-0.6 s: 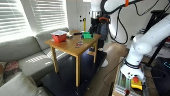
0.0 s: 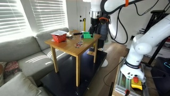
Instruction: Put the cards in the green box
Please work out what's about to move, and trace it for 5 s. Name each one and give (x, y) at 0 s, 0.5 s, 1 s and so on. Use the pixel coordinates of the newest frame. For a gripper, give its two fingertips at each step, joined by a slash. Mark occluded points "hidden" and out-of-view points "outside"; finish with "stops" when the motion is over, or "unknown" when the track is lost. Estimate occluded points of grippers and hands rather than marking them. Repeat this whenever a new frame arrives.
gripper: (95, 33)/(92, 37) (95, 33)/(92, 37) (95, 33)/(92, 37) (93, 33)/(89, 37) (86, 31)/(81, 34) (82, 30)/(77, 32) (77, 32)/(73, 34) (77, 31)/(72, 33) (76, 33)/(71, 34) (74, 34)/(70, 36) (72, 35)/(68, 37)

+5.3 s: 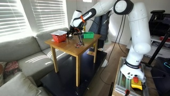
small stack of cards: (69, 35) (69, 36) (70, 34) (73, 31) (82, 27) (87, 27) (88, 30) (89, 33) stops
gripper: (72, 35)/(68, 37) (71, 36)/(68, 37) (71, 35)/(68, 37) (74, 30)/(71, 31) (84, 26)/(80, 27) (90, 27)/(86, 28) (91, 32)/(87, 32) (91, 34)/(86, 34) (90, 34)/(85, 34) (90, 33)/(84, 32) (90, 28)/(84, 28)

